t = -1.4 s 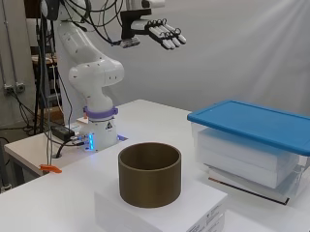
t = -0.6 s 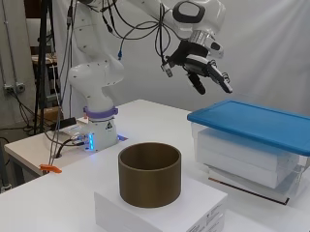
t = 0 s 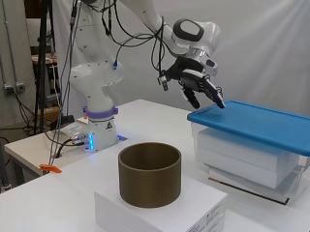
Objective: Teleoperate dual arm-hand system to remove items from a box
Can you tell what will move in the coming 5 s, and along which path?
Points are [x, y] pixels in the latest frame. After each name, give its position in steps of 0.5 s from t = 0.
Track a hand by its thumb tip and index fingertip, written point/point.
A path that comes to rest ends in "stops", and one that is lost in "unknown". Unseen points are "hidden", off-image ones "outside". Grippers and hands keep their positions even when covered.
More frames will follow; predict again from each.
blue plastic lid: [265, 125] [268, 120] [270, 114] [279, 117] [294, 129] [293, 130] [294, 130] [300, 130] [303, 130] hidden hidden
five-fingered robot hand: [198, 107]/[223, 105] [204, 97]/[230, 93] [210, 86]/[236, 80] [220, 80]/[246, 73] [233, 80]/[258, 74] [224, 76]/[250, 71] [216, 92]/[240, 92] [221, 106]/[246, 110] [238, 105]/[257, 109] [254, 85]/[266, 84] [244, 99]/[259, 101]

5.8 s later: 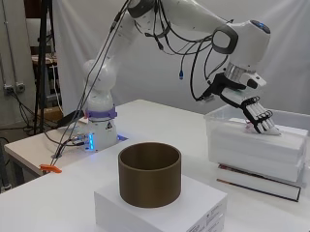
red and white snack packet: [262, 128] [263, 127] [264, 125] [265, 124] [259, 111] [232, 88] [152, 43] [115, 70] [122, 121] [140, 133] [152, 160]
five-fingered robot hand: [259, 125]/[280, 133] [261, 123]/[281, 132] [264, 122]/[282, 131] [261, 122]/[281, 131] [254, 112]/[272, 116] [228, 90]/[241, 89] [143, 44]/[153, 40] [102, 72]/[109, 70] [112, 126]/[114, 125] [132, 134]/[135, 137] [157, 128]/[155, 139]

